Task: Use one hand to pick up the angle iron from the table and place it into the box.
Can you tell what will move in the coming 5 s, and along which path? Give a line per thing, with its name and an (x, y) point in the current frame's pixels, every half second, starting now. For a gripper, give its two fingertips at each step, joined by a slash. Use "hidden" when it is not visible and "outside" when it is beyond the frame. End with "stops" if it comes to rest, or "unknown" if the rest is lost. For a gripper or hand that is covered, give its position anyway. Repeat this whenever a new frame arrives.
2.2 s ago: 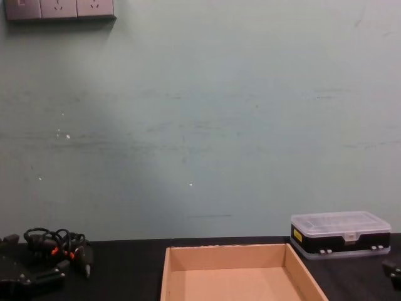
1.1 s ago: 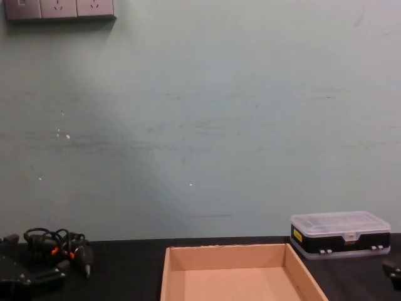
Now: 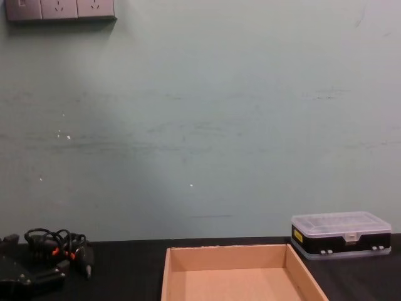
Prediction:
silver metal angle bracket: hidden hidden hidden hidden hidden hidden (284, 263) (262, 261) (253, 275) (254, 285) (253, 286)
robot's right gripper: outside outside outside outside outside outside (304, 254)/(306, 250) (268, 243)/(271, 241) (258, 246)/(261, 244) (250, 251)/(266, 240) (243, 256)/(273, 235)

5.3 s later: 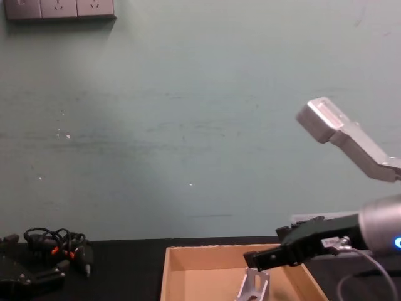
robot's right gripper: (249, 261)/(279, 236) (286, 289)/(309, 255) outside outside outside outside outside outside outside (247, 246)/(256, 231) (238, 224)/(250, 213)

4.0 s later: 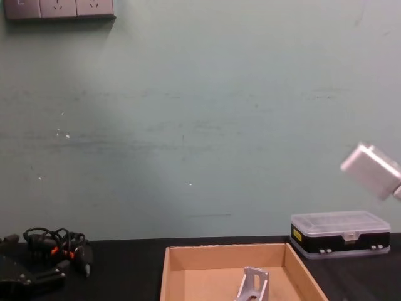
silver metal angle bracket: hidden hidden hidden (264, 243) (270, 259) (272, 270) (269, 272) stops
robot's right gripper: outside (247, 246)/(256, 231) (238, 224)/(250, 213) (248, 227)/(262, 217) (257, 242)/(271, 233) (253, 244)/(272, 231) (249, 247)/(278, 228) (246, 242)/(273, 220) (256, 288)/(279, 251) outside outside

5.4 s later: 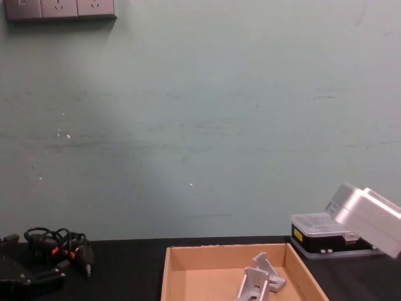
silver metal angle bracket: hidden hidden hidden hidden hidden (212, 273) (202, 272) (204, 279) (208, 279) (211, 280) (214, 286)
robot's right gripper: outside outside outside outside outside (217, 282)/(222, 272) (195, 272)/(201, 265) (196, 284)/(202, 275) (201, 285)/(207, 275) (203, 285)/(209, 274) (200, 290)/(211, 271)

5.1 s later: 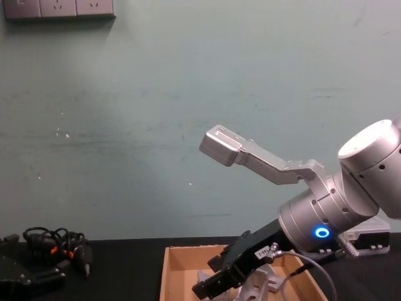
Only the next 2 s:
robot's right gripper: (199, 291)/(211, 269) (196, 298)/(215, 263) (215, 266)/(238, 236) (267, 243)/(301, 212) (286, 260)/(323, 230)

